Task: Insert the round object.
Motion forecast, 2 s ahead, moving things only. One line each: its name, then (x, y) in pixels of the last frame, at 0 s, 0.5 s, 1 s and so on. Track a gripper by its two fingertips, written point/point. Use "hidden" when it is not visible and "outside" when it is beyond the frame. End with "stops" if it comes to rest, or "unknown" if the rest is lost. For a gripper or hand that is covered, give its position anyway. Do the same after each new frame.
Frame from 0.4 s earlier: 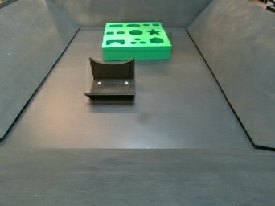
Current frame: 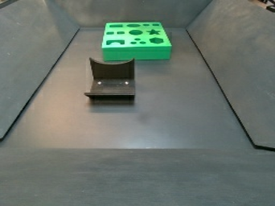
purple cylinder: hidden (139, 0) (137, 10) (136, 20) (133, 28)
robot gripper: outside outside outside (128, 17)/(144, 17) (126, 26)/(141, 27)

